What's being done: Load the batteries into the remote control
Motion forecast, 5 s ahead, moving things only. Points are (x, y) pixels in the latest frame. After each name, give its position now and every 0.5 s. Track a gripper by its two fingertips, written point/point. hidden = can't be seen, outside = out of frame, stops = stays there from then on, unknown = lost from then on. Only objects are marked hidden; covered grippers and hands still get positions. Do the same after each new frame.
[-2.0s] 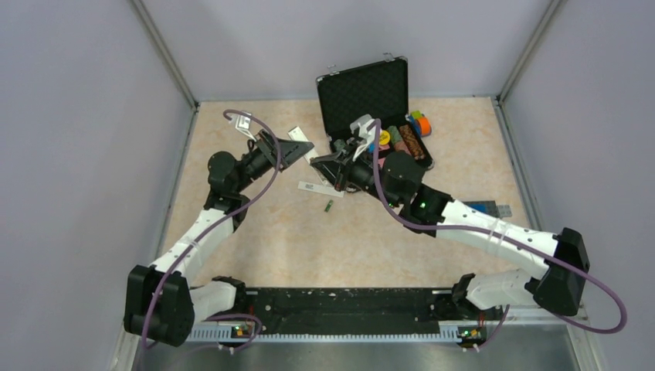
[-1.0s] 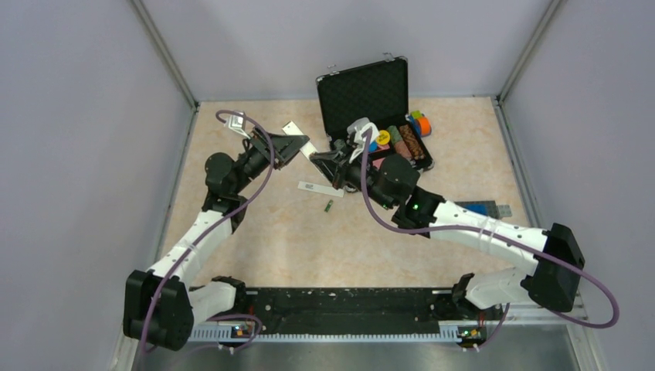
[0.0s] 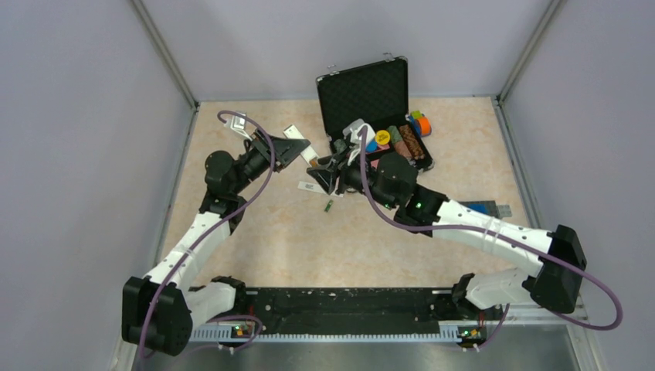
white remote control: (306, 151) (306, 149) (303, 144) (301, 144) (300, 147) (300, 150) (299, 150) (297, 148) (294, 147) (283, 153) (269, 162)
orange battery: (315, 164) (316, 163) (313, 159) (312, 159) (311, 162) (311, 164) (311, 164) (309, 162) (308, 160) (296, 166) (281, 174)
robot's left gripper: (307, 142)/(308, 140) (306, 139)/(307, 137) (300, 132)/(301, 131) (297, 131)/(298, 130) (297, 134)/(298, 133) (298, 136)/(298, 135) (298, 136)/(298, 135) (296, 136)/(296, 134) (295, 136)/(295, 133) (269, 140)/(272, 137) (255, 156)/(259, 153)
robot's right gripper: (308, 168)/(317, 161) (311, 158)/(338, 142) (320, 147)/(345, 152) (307, 152)/(327, 167) (301, 149)/(319, 165) (300, 149)/(316, 164) (303, 152)/(313, 162) (304, 154)/(312, 161) (303, 150)/(319, 162) (337, 152)/(354, 159) (337, 198)/(351, 195)

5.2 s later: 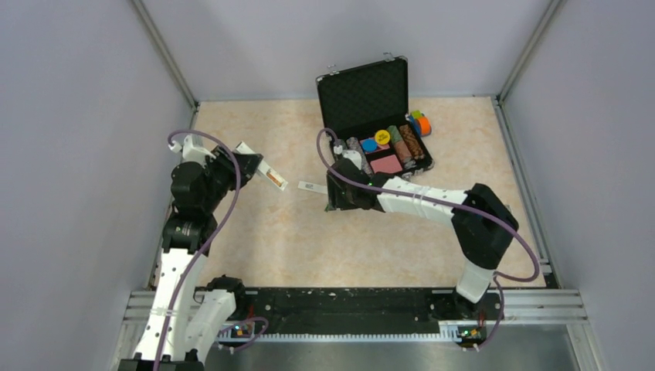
white remote control: (262, 166) (257, 165) (250, 161) (266, 166) (296, 173) (313, 177) (315, 178) (314, 177) stops
green battery: (329, 206) hidden hidden hidden hidden (324, 191) (323, 193) (327, 197) (323, 193) stops
orange battery: (274, 178) (269, 177) (261, 174) (275, 180) (300, 188) (315, 191) (317, 193) (317, 192) (318, 191) stops
robot's left gripper: (255, 159)/(259, 155) (248, 157)/(254, 154) (241, 153)/(246, 150) (257, 160)/(262, 157) (298, 164)/(300, 162) (316, 166)/(318, 164) stops
robot's right gripper: (331, 204)/(347, 202) (327, 203)/(336, 205) (329, 206)/(332, 206) (336, 201)/(337, 201) (333, 183)/(334, 182) (319, 183)/(320, 182) (324, 195)/(325, 195) (325, 195)/(326, 195) (323, 191)/(324, 191) (320, 187)/(323, 187) (317, 185)/(327, 185)

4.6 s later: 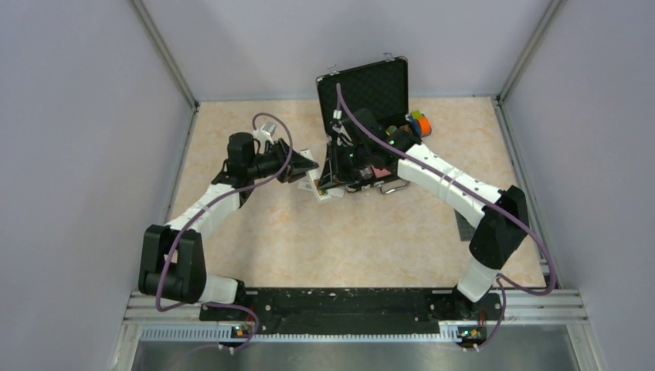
robot's left gripper: (316, 168)/(318, 164) (317, 165)/(319, 161) (321, 165)/(322, 161) (323, 161)/(324, 157) (328, 163)/(328, 159) (328, 164)/(328, 160) (328, 164)/(329, 160) (328, 163)/(329, 159) (328, 165)/(329, 161) (327, 171)/(328, 167) (327, 171)/(328, 167)
robot's right gripper: (319, 186)/(324, 187) (319, 183)/(329, 184) (329, 184)/(340, 183) (341, 187)/(344, 183) (334, 188)/(335, 185) (332, 192)/(333, 190) (333, 189)/(333, 189) (332, 188)/(332, 188) (333, 184)/(333, 184) (330, 188)/(336, 183) (329, 197)/(334, 191)

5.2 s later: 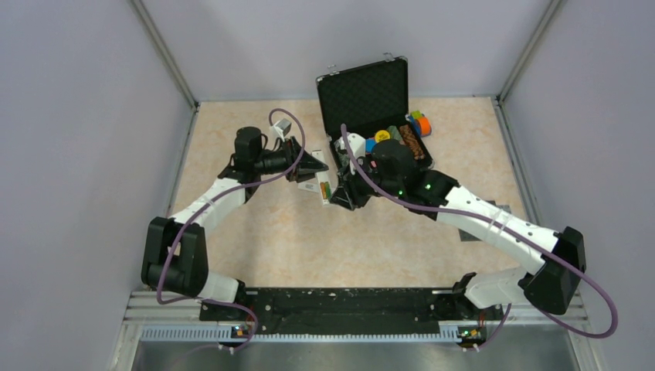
white remote control: (323, 177) (323, 177) (322, 177) (319, 177) (302, 181) (284, 203) (269, 209) (250, 208) (227, 193) (216, 197) (212, 198)
green battery: (329, 191) (328, 191) (327, 209) (323, 300) (306, 348) (298, 351) stops
orange battery: (323, 191) (323, 191) (323, 191) (321, 190) (306, 194) (290, 214) (276, 219) (259, 218) (237, 204) (228, 208) (225, 209)
robot's left gripper: (326, 171)/(328, 167) (326, 171)/(328, 167) (326, 171)/(328, 167) (326, 170)/(328, 167) (299, 174)/(303, 170) (282, 199)/(287, 197) (263, 199)/(269, 197) (245, 201)/(251, 198) (210, 184)/(217, 180) (200, 189)/(207, 185) (200, 190)/(207, 186)
robot's right gripper: (329, 199)/(334, 193) (332, 192)/(335, 189) (331, 195)/(339, 187) (332, 193)/(339, 186) (340, 226)/(347, 217) (343, 231)/(353, 223) (343, 233)/(354, 226) (332, 250)/(343, 243) (281, 309)/(291, 300) (289, 347)/(300, 337) (293, 345)/(296, 342)

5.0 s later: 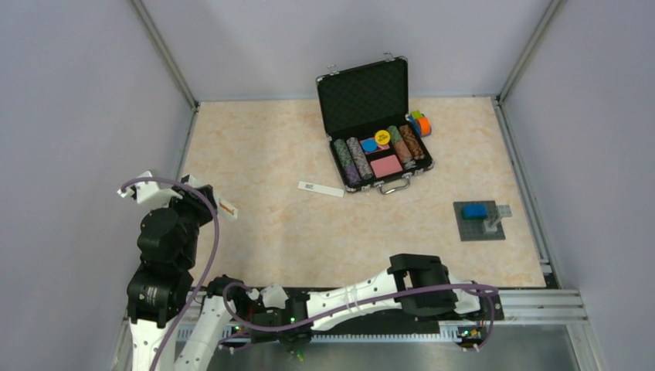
white remote control: (212, 198) (218, 199) (240, 204) (252, 206) (254, 207) (259, 207) (270, 208) (270, 205) (271, 204) stops
green battery: (298, 354) (307, 334) (339, 266) (356, 244) (354, 245) (359, 244) (367, 237) (371, 231) (373, 234) (375, 236) hidden
orange battery: (225, 209) (230, 210) (250, 215) (262, 218) (263, 218) (267, 219) (277, 220) (278, 217) stops
robot's left gripper: (200, 190)/(207, 186) (203, 190)/(210, 186) (233, 196)/(239, 193) (245, 201)/(250, 198) (246, 199)/(253, 197) (253, 200)/(259, 198) (265, 196)/(271, 196) (266, 195)/(271, 194) (266, 194)/(272, 193) (269, 192)/(275, 192) (268, 189)/(273, 188)
robot's right gripper: (294, 344)/(296, 343) (304, 330)/(304, 330) (342, 247)/(343, 246) (352, 235)/(354, 234) (347, 239)/(355, 236) (352, 241)/(354, 241) (373, 229)/(374, 229) (373, 226)/(377, 231) (370, 201)/(384, 208) (375, 226)/(381, 209) (381, 242)/(380, 225)

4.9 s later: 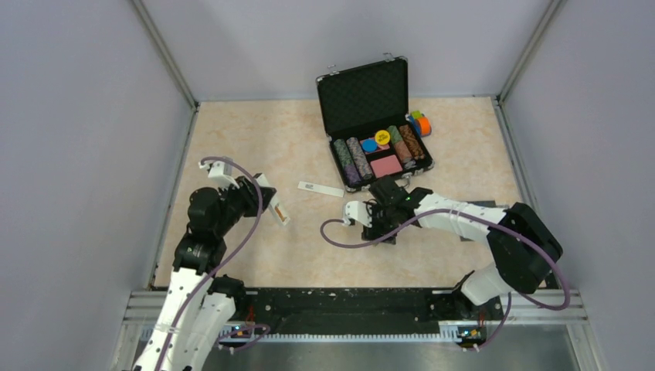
white remote control: (272, 200) (272, 198) (272, 198) (277, 198) (303, 212) (316, 218) (317, 217) (318, 217) (318, 217) (319, 215) (320, 208)
green battery: hidden hidden hidden (369, 232) (351, 222) (332, 226) (325, 228) (324, 229) (324, 230) (325, 228) (325, 219)
orange battery: (279, 212) (279, 210) (279, 210) (284, 210) (307, 224) (319, 231) (319, 230) (320, 230) (320, 230) (321, 228) (321, 220)
robot's left gripper: (268, 189)/(273, 189) (267, 188)/(273, 187) (268, 187)/(273, 186) (272, 187)/(277, 186) (303, 204)/(306, 201) (317, 211)/(319, 208) (317, 210)/(320, 206) (317, 210)/(320, 206) (318, 210)/(320, 207) (319, 211)/(321, 207) (319, 206)/(322, 202)
robot's right gripper: (379, 240)/(378, 222) (382, 244)/(380, 227) (376, 241)/(376, 239) (366, 234)/(367, 234) (350, 220)/(350, 220) (331, 225)/(332, 225) (323, 227)/(324, 227) (324, 232)/(324, 232) (322, 228)/(325, 229) (321, 226)/(327, 227) (321, 213)/(331, 215)

